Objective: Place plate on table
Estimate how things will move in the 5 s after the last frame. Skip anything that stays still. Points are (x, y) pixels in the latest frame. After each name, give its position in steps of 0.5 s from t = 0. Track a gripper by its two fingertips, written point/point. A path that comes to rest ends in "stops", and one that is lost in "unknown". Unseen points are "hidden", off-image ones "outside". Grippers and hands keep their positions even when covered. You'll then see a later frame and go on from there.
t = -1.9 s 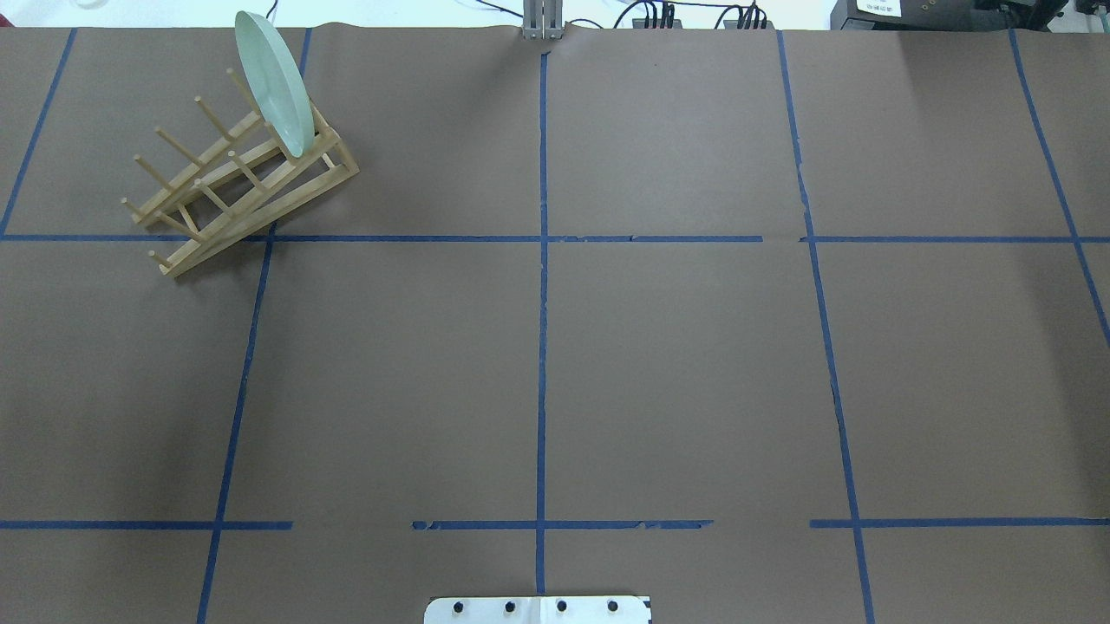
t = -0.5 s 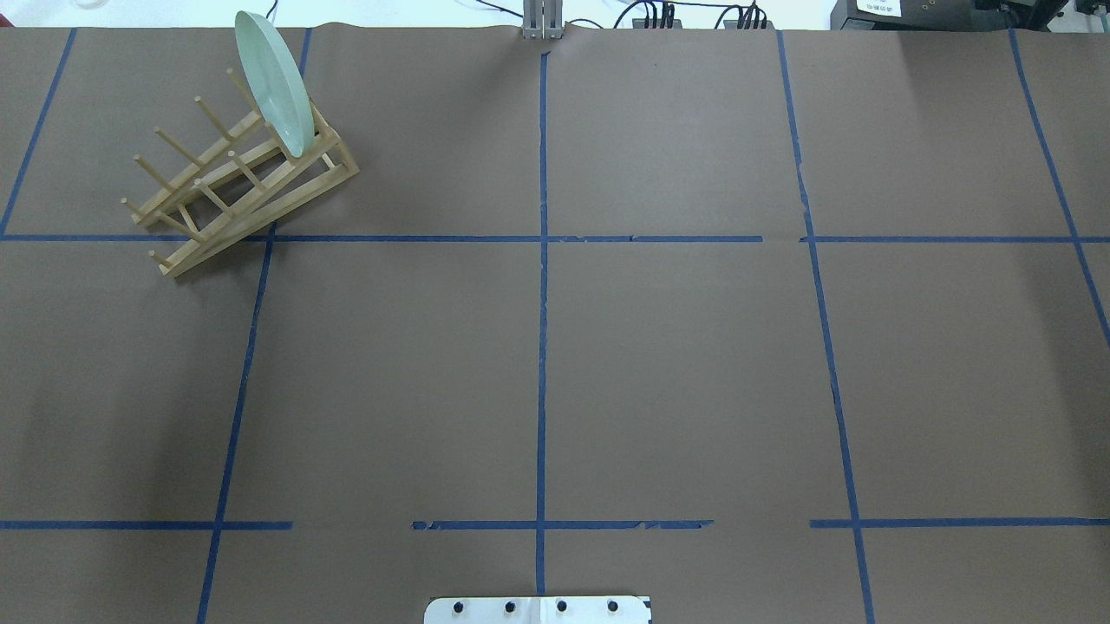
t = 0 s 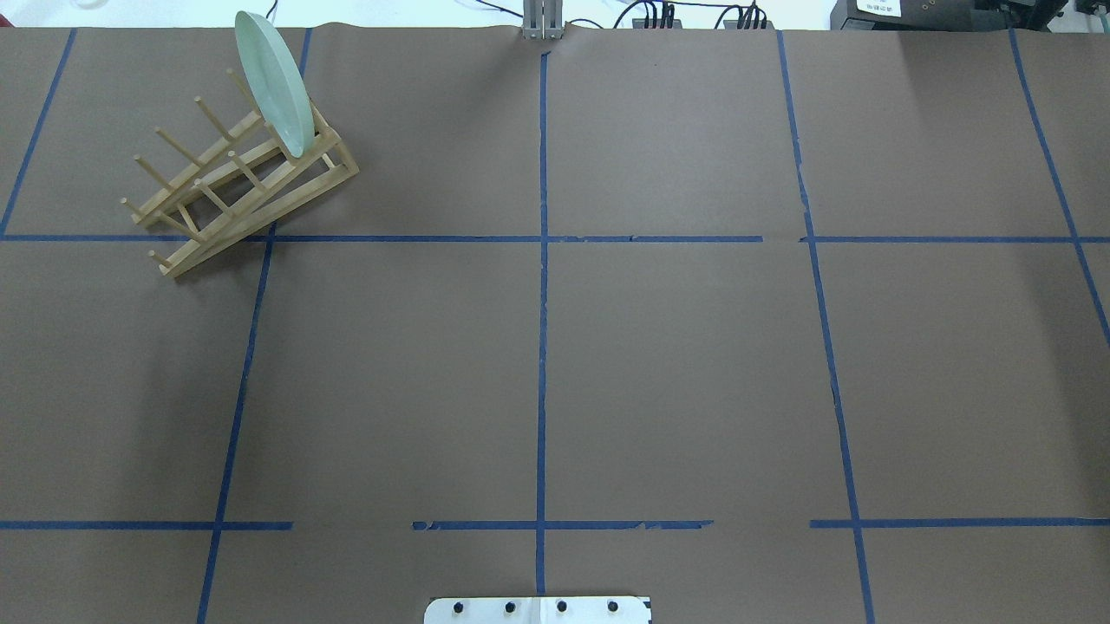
pale green plate: (274, 83) (274, 83) (274, 83) (274, 83) (284, 77) (296, 65) (308, 51) (320, 38) (331, 93) (347, 184) (364, 281)
wooden dish rack: (243, 182) (243, 182) (243, 182) (243, 182) (253, 180) (263, 174) (272, 166) (277, 158) stops
robot's left gripper: outside (34, 77)/(66, 20) (177, 24)/outside (247, 42)/outside (275, 28)/(285, 3) (284, 3)/outside outside outside (336, 44)/(338, 40) (383, 247)/(386, 244) (411, 322)/(414, 320)

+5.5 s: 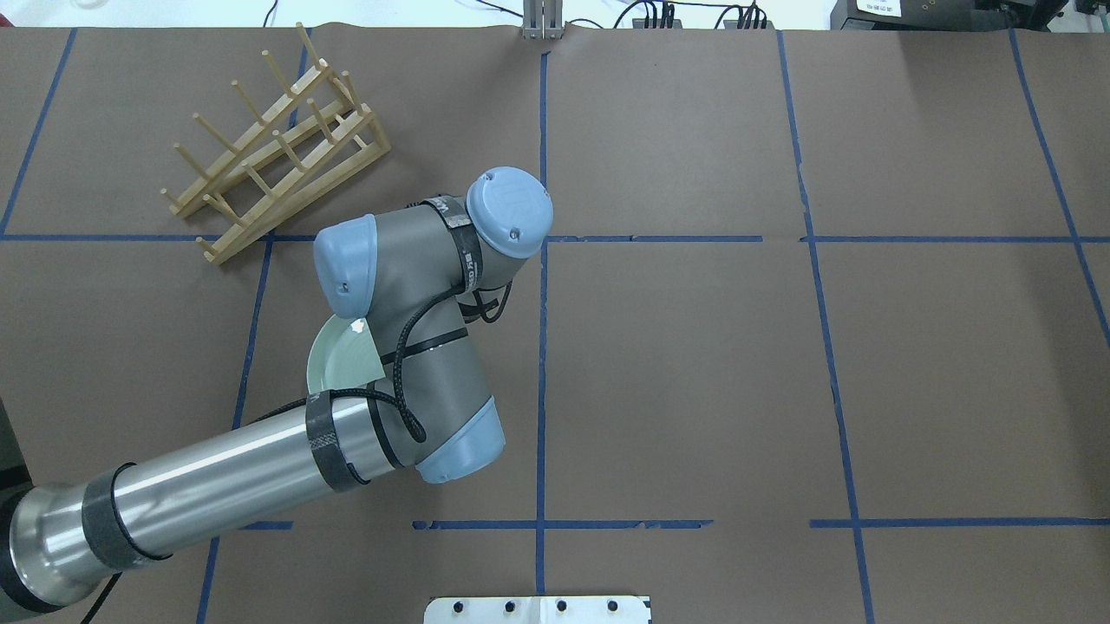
robot's left gripper: (430, 331)/(434, 330) (443, 355)/(449, 354) (429, 293)/(474, 284) (283, 146)/(360, 131) (17, 79)/(98, 86) outside outside outside outside stops

